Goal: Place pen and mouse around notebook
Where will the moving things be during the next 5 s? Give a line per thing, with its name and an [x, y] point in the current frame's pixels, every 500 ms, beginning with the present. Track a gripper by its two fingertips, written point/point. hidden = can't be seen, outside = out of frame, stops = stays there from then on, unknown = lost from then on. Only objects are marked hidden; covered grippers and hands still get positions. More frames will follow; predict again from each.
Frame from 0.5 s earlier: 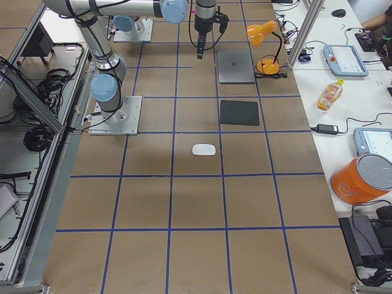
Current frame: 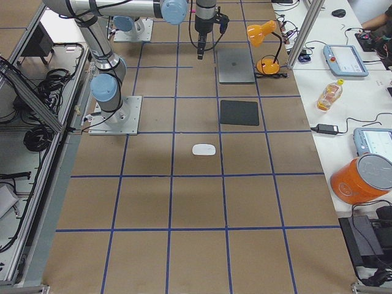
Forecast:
pink pen: [198, 11] hidden hidden hidden hidden [198, 11] [198, 11] [198, 11] [198, 12] [196, 26] [194, 40]
right gripper: [200, 59]/[200, 56] [205, 78]/[205, 74] [210, 97]/[210, 92] [212, 118]/[212, 113] [215, 139]/[215, 133] [215, 154]/[215, 147] [211, 155]/[211, 147] stops
left gripper: outside outside outside outside outside [198, 13]/[198, 10] [198, 13]/[198, 10] [199, 13]/[199, 10] [199, 14]/[199, 11] [196, 26]/[198, 25] [193, 39]/[197, 38]

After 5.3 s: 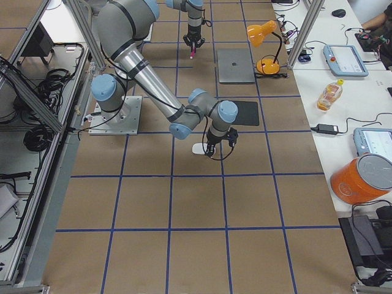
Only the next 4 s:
white computer mouse: [204, 149] [213, 141] [222, 133] [228, 121] [233, 117] [238, 113] [241, 111] stops
pink pen: [193, 50] [194, 57] [195, 63] [195, 64] hidden hidden hidden [194, 66] [194, 66]
right gripper: [208, 156]/[209, 146] [217, 147]/[217, 138] [225, 139]/[226, 130] [231, 127]/[232, 118] [236, 122]/[237, 114] [241, 117]/[241, 109] [243, 113]/[243, 106] [238, 99]/[238, 94] [223, 74]/[223, 70]
left gripper: [190, 47]/[197, 48] [191, 54]/[197, 54] [192, 60]/[198, 60] [193, 62]/[200, 62] [197, 46]/[201, 45] [202, 30]/[203, 28] [205, 15]/[205, 13] outside outside

